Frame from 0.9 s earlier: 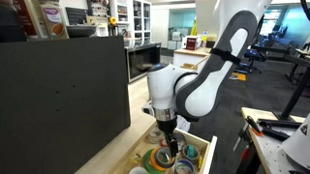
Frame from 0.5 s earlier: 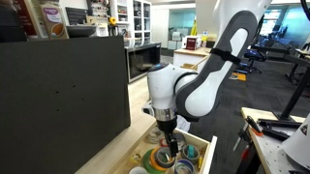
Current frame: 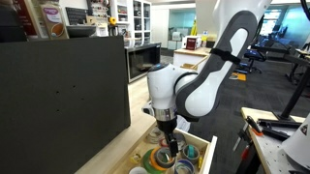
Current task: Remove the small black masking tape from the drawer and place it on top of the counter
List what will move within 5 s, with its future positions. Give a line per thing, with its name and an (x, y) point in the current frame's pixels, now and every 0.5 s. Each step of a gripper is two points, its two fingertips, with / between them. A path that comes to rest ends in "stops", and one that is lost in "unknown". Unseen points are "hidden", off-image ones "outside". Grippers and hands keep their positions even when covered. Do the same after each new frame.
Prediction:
small black tape roll: (165, 158) (165, 158) (165, 158) (165, 158) (165, 158) (165, 158) (163, 157) (162, 156) (163, 154) (170, 152) (173, 141)
gripper: (167, 139)/(173, 155) (164, 139)/(169, 155) (167, 143)/(172, 160) (166, 149)/(170, 166) (166, 155)/(171, 172) (168, 163)/outside (165, 165)/(166, 172) (163, 163)/(163, 166) (164, 161)/(164, 163) (173, 160)/(173, 162) (173, 148)/(174, 150)

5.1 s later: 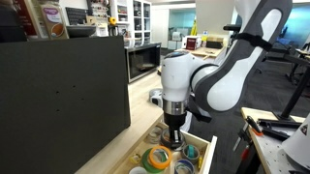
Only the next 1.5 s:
small black tape roll: (173, 139) (163, 116) (153, 105) (146, 107)
gripper: (173, 145)/(173, 148) (163, 121)/(163, 123) (150, 110)/(149, 111) (146, 109)/(144, 112)

